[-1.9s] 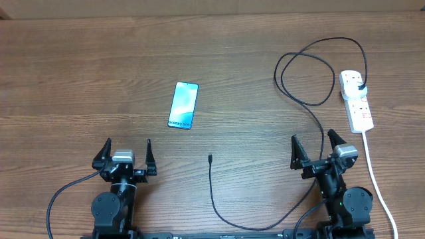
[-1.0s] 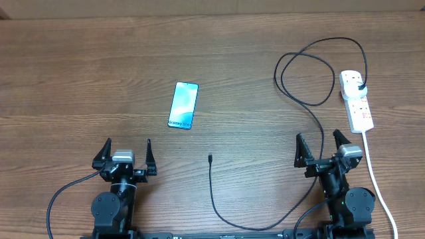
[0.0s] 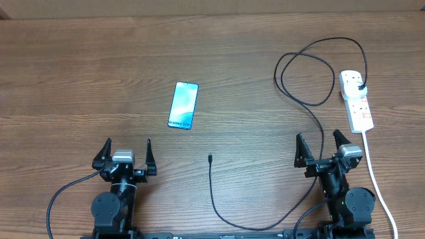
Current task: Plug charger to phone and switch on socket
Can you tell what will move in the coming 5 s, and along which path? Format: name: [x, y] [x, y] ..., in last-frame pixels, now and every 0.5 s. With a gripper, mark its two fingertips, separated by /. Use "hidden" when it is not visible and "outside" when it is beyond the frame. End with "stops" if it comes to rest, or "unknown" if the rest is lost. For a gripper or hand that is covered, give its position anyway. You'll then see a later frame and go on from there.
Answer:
robot's left gripper: [112, 139]/[148, 140] [112, 139]/[148, 140] [112, 139]/[148, 140] [112, 139]/[148, 140] [111, 137]/[148, 139] [114, 143]/[155, 157] [106, 109]/[151, 120] [133, 100]/[167, 94] [152, 106]/[183, 102] [162, 112]/[192, 109] [162, 118]/[191, 116]

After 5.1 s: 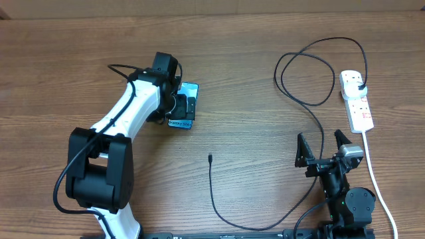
blue-screen smartphone: [183, 106] [183, 106] [183, 106] [183, 106] [183, 106] [183, 106] [183, 106] [184, 106] [190, 106] [188, 114] [183, 128]
robot's left gripper: [163, 116]/[192, 115] [165, 102]/[194, 102] [165, 102]/[194, 101] [165, 102]/[194, 101] [168, 105]/[196, 105] [168, 105]/[196, 105] [168, 106]/[196, 107] [174, 107]/[202, 111] [180, 107]/[201, 111] [179, 113]/[200, 116] [171, 136]/[193, 135]

